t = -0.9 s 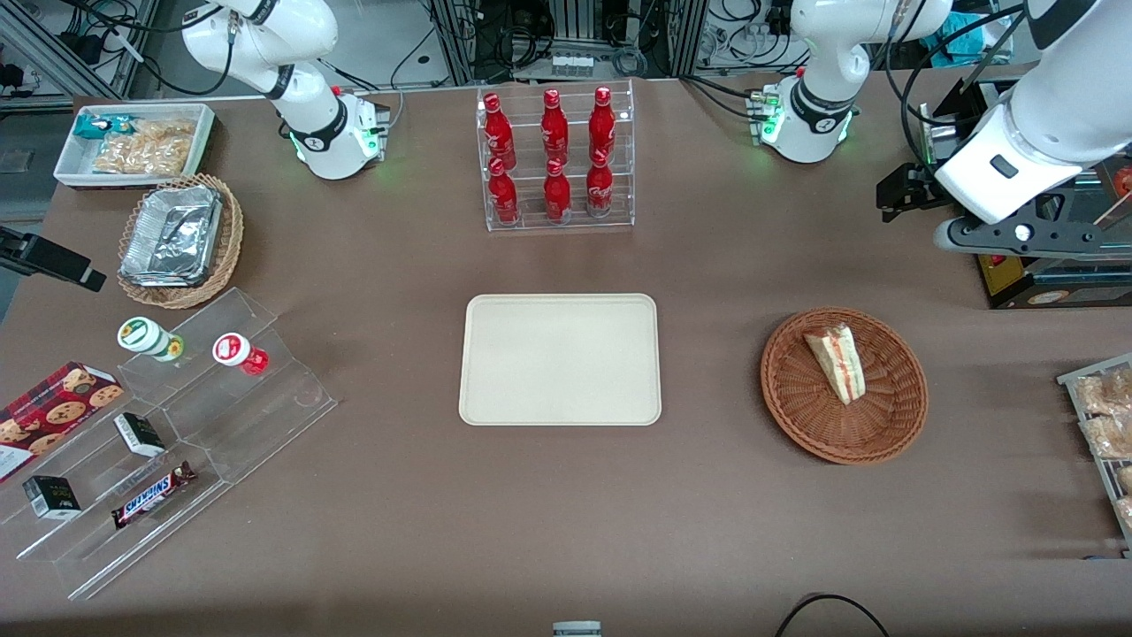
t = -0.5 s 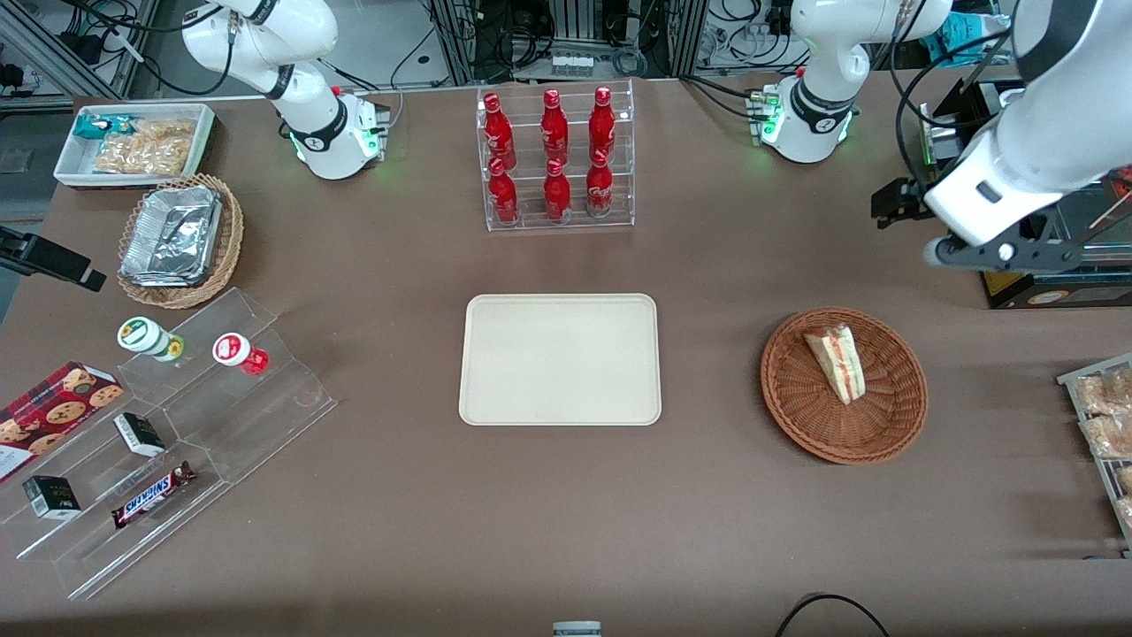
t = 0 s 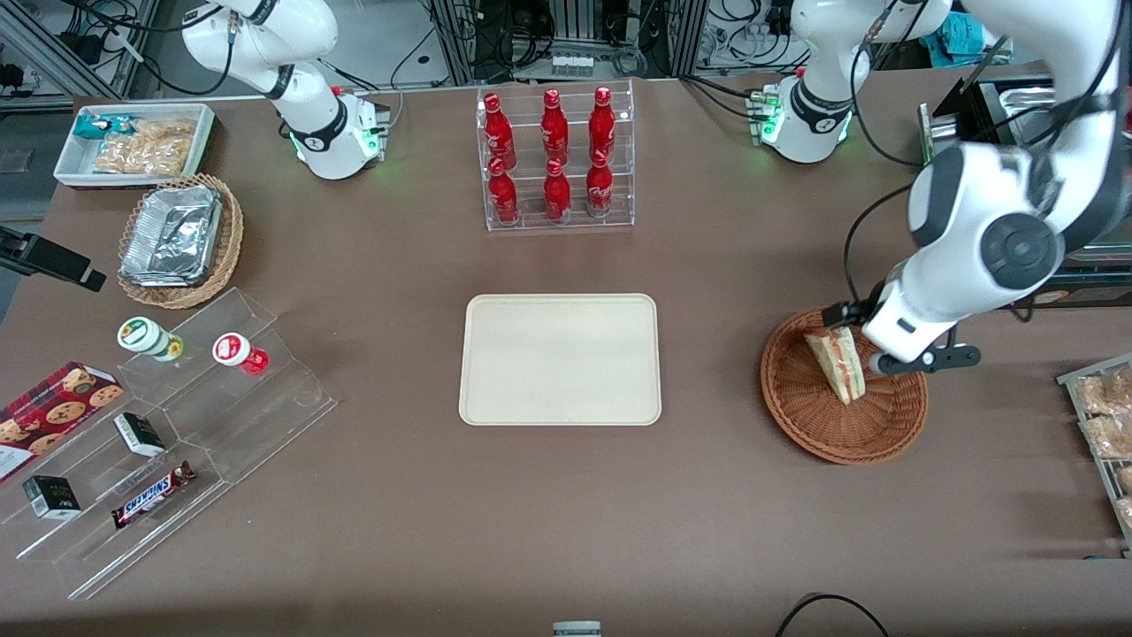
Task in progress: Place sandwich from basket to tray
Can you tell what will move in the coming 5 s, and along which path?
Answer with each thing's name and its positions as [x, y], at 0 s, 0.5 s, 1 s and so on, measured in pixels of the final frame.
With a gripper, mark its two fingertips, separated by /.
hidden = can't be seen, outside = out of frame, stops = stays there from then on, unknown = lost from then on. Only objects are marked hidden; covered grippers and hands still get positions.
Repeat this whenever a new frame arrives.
wedge sandwich: [837, 361] [837, 361] [834, 365] [831, 368] [763, 368] [656, 365] [566, 360] [554, 361] stops
gripper: [834, 323]/[891, 316] [818, 356]/[861, 336] [820, 358]/[860, 338] [827, 359]/[841, 352] [778, 350]/[787, 348] [623, 330]/[631, 329] [560, 339]/[569, 338] [558, 359]/[602, 349] [704, 343]/[765, 328] [843, 261]/[916, 257] [871, 212]/[948, 207]

